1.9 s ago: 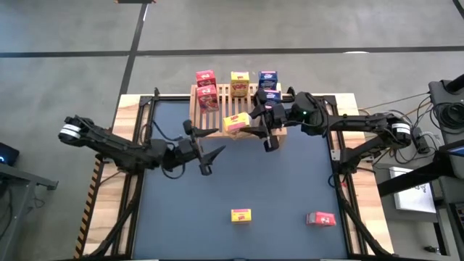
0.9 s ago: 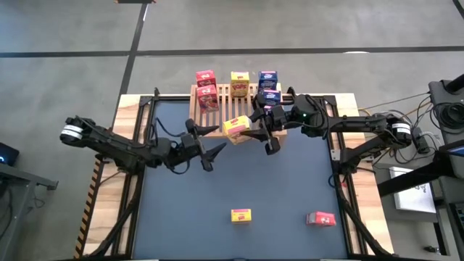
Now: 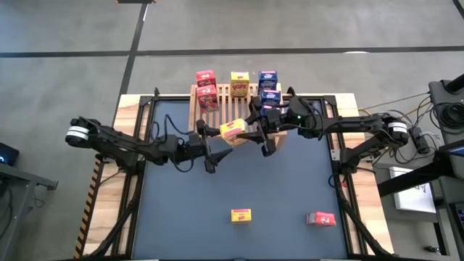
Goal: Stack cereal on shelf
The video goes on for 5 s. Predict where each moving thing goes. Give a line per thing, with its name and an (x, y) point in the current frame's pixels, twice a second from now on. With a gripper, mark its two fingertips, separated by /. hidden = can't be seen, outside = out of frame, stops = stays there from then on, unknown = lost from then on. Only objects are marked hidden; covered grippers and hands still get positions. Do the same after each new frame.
yellow cereal box: (235, 132) (235, 132) (234, 131) (234, 131) (234, 129) (234, 130) (235, 131) (236, 127) (244, 125) (245, 123) (245, 121)
robot's left gripper: (228, 130)/(232, 148) (228, 128)/(232, 144) (229, 132)/(232, 143) (229, 129)/(232, 142) (230, 132)/(232, 141) (230, 133)/(232, 141) (228, 133)/(230, 140) (227, 129)/(229, 137) (233, 127)/(235, 135) (232, 124)/(234, 132) (232, 124)/(234, 131)
robot's right gripper: (237, 134)/(235, 126) (237, 133)/(235, 126) (236, 133)/(235, 126) (236, 133)/(235, 125) (235, 131)/(234, 124) (236, 134)/(233, 123) (245, 132)/(242, 115) (245, 126)/(242, 108) (239, 126)/(235, 110) (244, 128)/(241, 112) (245, 128)/(241, 113)

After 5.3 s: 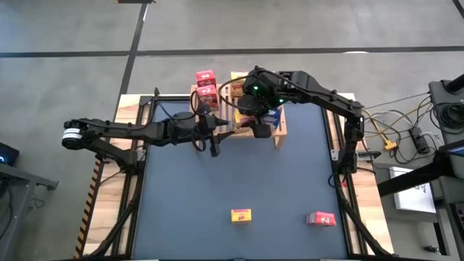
yellow cereal box: (245, 120) (245, 119) (245, 118) (243, 111) (241, 101) stops
robot's left gripper: (232, 123)/(234, 131) (232, 123)/(234, 131) (231, 121)/(234, 129) (220, 114)/(226, 128) (205, 114)/(210, 127) (204, 116)/(209, 129) (204, 116)/(209, 129) (205, 116)/(209, 129) (205, 117)/(209, 130) (205, 118)/(209, 131) (207, 125)/(210, 139)
robot's right gripper: (243, 127)/(240, 114) (243, 125)/(240, 115) (242, 124)/(240, 116) (243, 111)/(242, 103) (241, 97)/(241, 90) (241, 103)/(241, 96) (239, 106)/(239, 100) (242, 105)/(241, 94) (245, 101)/(245, 89) (259, 101)/(259, 88) (268, 128)/(267, 115)

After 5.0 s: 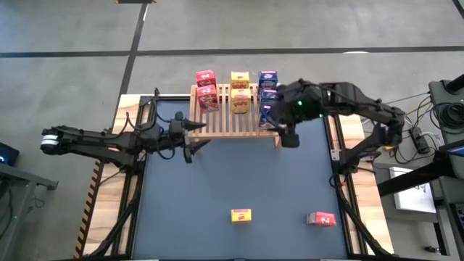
robot's left gripper: (207, 125)/(210, 139) (208, 132)/(211, 146) (215, 137)/(217, 151) (221, 149)/(222, 164) (208, 147)/(206, 163) (219, 163)/(216, 179) (208, 166)/(200, 184) (228, 193)/(226, 210) (236, 207)/(234, 222) (233, 200)/(233, 219) (225, 190)/(226, 208)
robot's right gripper: (268, 128)/(267, 115) (275, 139)/(275, 126) (282, 141)/(282, 128) (280, 156)/(278, 143) (281, 165)/(277, 152) (280, 170)/(276, 157) (282, 176)/(277, 162) (284, 177)/(279, 163) stops

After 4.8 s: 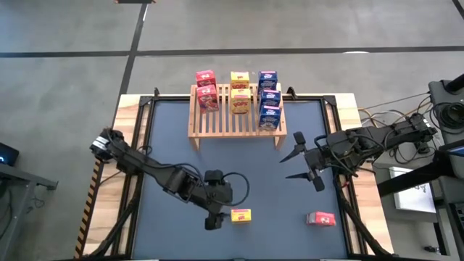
yellow cereal box: (241, 216) (241, 216) (241, 216) (241, 216) (241, 216) (241, 214) (240, 210) (238, 181) (237, 146) (236, 125) (237, 119)
robot's left gripper: (230, 195)/(230, 214) (231, 198)/(232, 216) (239, 202)/(240, 220) (242, 209)/(242, 228) (237, 209)/(238, 226) (237, 211)/(237, 222) (236, 208)/(237, 217) (231, 178)/(232, 187) (231, 139)/(232, 148) (231, 119)/(231, 128) (230, 112)/(230, 121)
robot's right gripper: (285, 177)/(280, 164) (285, 177)/(280, 164) (285, 177)/(280, 164) (285, 177)/(280, 164) (284, 176)/(279, 162) (284, 176)/(279, 162) (285, 175)/(280, 162) (289, 173)/(284, 159) stops

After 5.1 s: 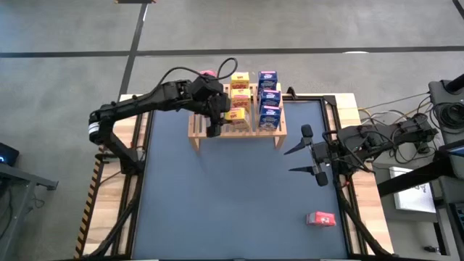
robot's left gripper: (231, 113)/(231, 122) (236, 112)/(236, 121) (235, 111)/(235, 120) (236, 108)/(236, 121) (227, 102)/(228, 118) (208, 110)/(210, 126) (200, 137)/(201, 152) (202, 148)/(203, 162) (202, 152)/(201, 166) (202, 156)/(201, 169) (202, 155)/(201, 169)
robot's right gripper: (288, 169)/(284, 155) (288, 169)/(284, 155) (288, 170)/(284, 156) (288, 170)/(284, 156) (288, 170)/(284, 155) (290, 168)/(286, 154) (293, 169)/(289, 155) (296, 179)/(293, 165) (304, 201)/(301, 188) (315, 211)/(313, 198) (318, 219)/(317, 206)

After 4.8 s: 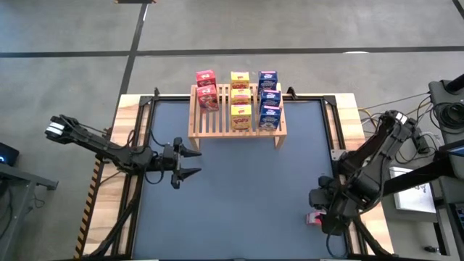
red cereal box: (320, 219) (320, 219) (320, 219) (320, 219) (320, 219) (316, 216) (294, 200) (261, 164) (228, 128) (224, 129) (226, 136)
robot's left gripper: (202, 156)/(201, 169) (202, 155)/(201, 169) (203, 157)/(203, 170) (204, 158)/(203, 171) (204, 158)/(203, 171) (204, 158)/(203, 171) (204, 158)/(203, 171) (204, 158)/(203, 171) (203, 157)/(202, 170) (198, 148)/(199, 161) (202, 135)/(205, 150)
robot's right gripper: (317, 218)/(316, 205) (320, 222)/(320, 204) (321, 226)/(321, 207) (320, 228)/(320, 209) (320, 224)/(320, 212) (321, 221)/(320, 213) (299, 204)/(298, 196) (263, 166)/(261, 157) (231, 127)/(230, 118) (232, 125)/(230, 117) (234, 138)/(231, 129)

